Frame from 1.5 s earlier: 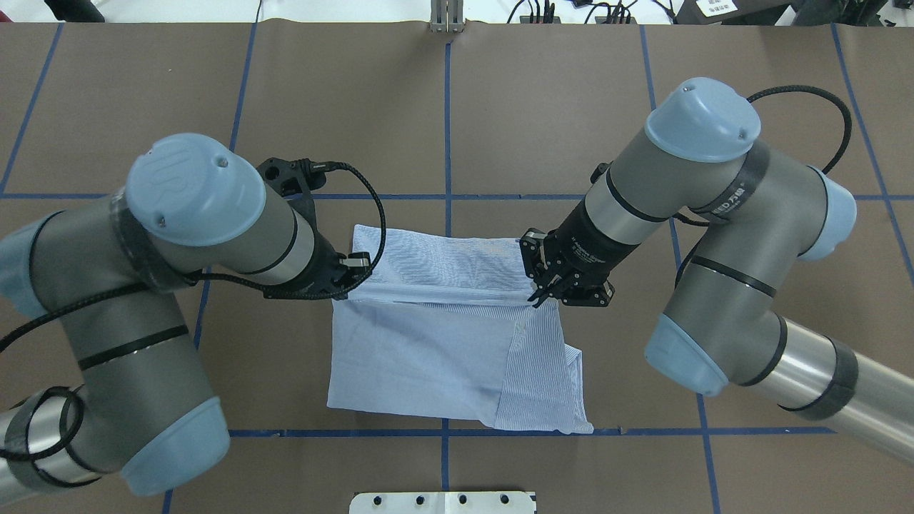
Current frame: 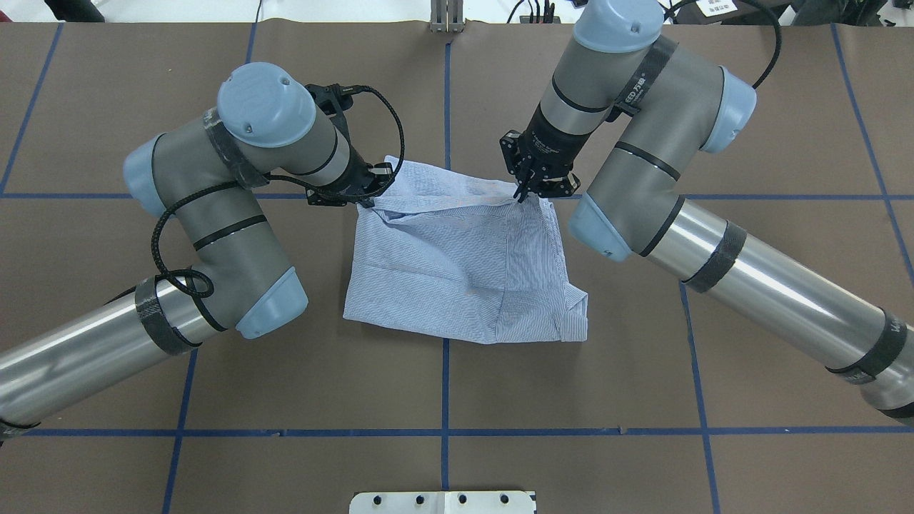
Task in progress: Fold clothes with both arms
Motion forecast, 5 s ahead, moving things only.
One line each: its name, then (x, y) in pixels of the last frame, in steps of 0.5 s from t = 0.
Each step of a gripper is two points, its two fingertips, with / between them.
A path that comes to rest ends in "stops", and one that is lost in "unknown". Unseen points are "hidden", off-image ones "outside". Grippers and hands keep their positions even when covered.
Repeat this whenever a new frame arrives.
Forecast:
light blue striped shirt: (461, 257) (455, 248) (454, 247) (454, 247) (454, 247) (456, 242) stops
robot's left gripper: (368, 202)/(369, 202) (335, 167)/(352, 161) (294, 152)/(346, 136) (244, 136)/(298, 126) (224, 133)/(279, 124) (218, 134)/(273, 124) (218, 134)/(273, 125) (191, 106)/(247, 100) (57, 90)/(117, 95) outside outside
robot's right gripper: (519, 197)/(521, 198) (509, 162)/(539, 187) (480, 163)/(525, 198) (410, 221)/(462, 241) (391, 229)/(443, 233) (414, 208)/(464, 206) (436, 164)/(484, 160) (460, 110)/(510, 109) (595, 66)/(649, 61) (814, 70)/(866, 64) outside

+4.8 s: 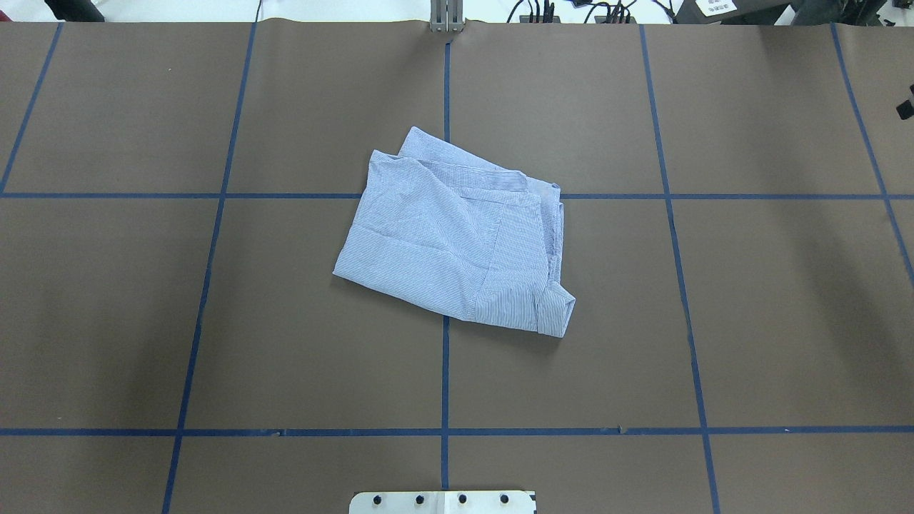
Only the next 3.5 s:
robot's right gripper: (899, 112)/outside outside outside outside stops

